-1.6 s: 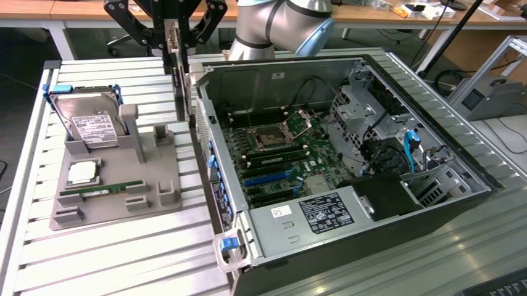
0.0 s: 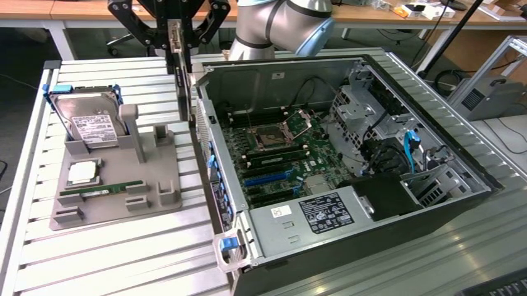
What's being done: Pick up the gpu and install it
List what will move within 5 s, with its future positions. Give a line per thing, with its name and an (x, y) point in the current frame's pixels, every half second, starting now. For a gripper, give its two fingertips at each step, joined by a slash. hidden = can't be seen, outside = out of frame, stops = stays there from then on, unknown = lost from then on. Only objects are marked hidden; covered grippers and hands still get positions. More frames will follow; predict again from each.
graphics card: (181, 74) (182, 74) (183, 74) (184, 74) (185, 74) (187, 74) (188, 74) (190, 74) (192, 74) (195, 74) (198, 75)
gripper: (185, 68)/(173, 69) (187, 68)/(174, 69) (188, 68)/(175, 69) (188, 68)/(176, 69) (189, 68)/(177, 69) (190, 68)/(177, 69) (191, 68)/(178, 69) (193, 68)/(181, 69) (198, 68)/(186, 69) (202, 69)/(190, 70) (203, 69)/(191, 70)

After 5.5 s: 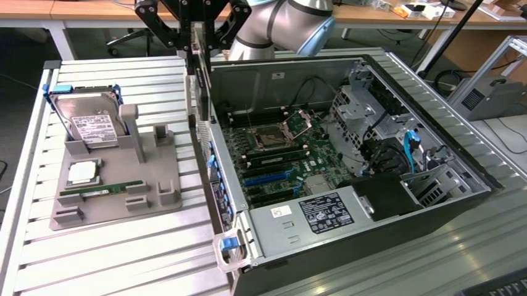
graphics card: (201, 75) (202, 75) (204, 76) (205, 76) (206, 76) (208, 76) (209, 76) (211, 76) (213, 77) stops
gripper: (204, 69)/(192, 70) (206, 69)/(193, 70) (207, 70)/(195, 70) (208, 70)/(196, 70) (209, 70)/(197, 70) (211, 70)/(199, 71) (212, 70)/(200, 71) (213, 70)/(201, 71) stops

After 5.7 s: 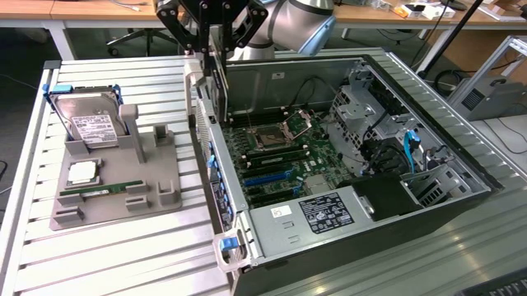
graphics card: (217, 77) (220, 77) (223, 77) (224, 78) (226, 78) (228, 78) (229, 78) stops
gripper: (219, 71)/(208, 71) (222, 71)/(210, 72) (224, 71)/(212, 72) (226, 71)/(214, 72) (227, 71)/(216, 72) (229, 71)/(217, 72) stops

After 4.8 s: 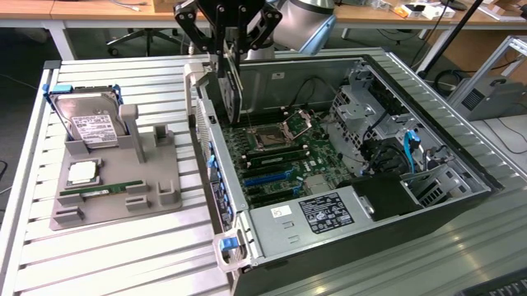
gripper: (232, 72)/(221, 73) (233, 72)/(222, 73) (234, 72)/(222, 73) (235, 72)/(224, 73) (237, 73)/(226, 74) (238, 73)/(227, 74) stops

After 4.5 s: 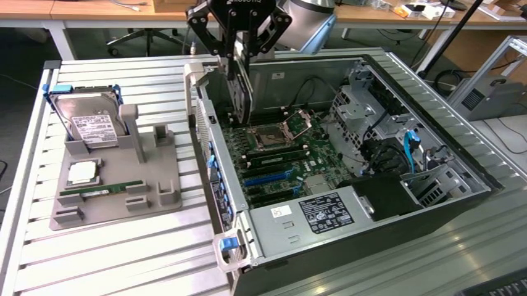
graphics card: (241, 81) (242, 81) (243, 82) (244, 82) (245, 82) (246, 82) (248, 83) (249, 83) (250, 83) stops
gripper: (242, 74)/(230, 75) (242, 75)/(231, 75) (243, 75)/(232, 76) (244, 75)/(233, 76) (245, 76)/(234, 76) (246, 76)/(235, 77) (247, 76)/(236, 77) (248, 76)/(237, 77) (249, 77)/(239, 77) stops

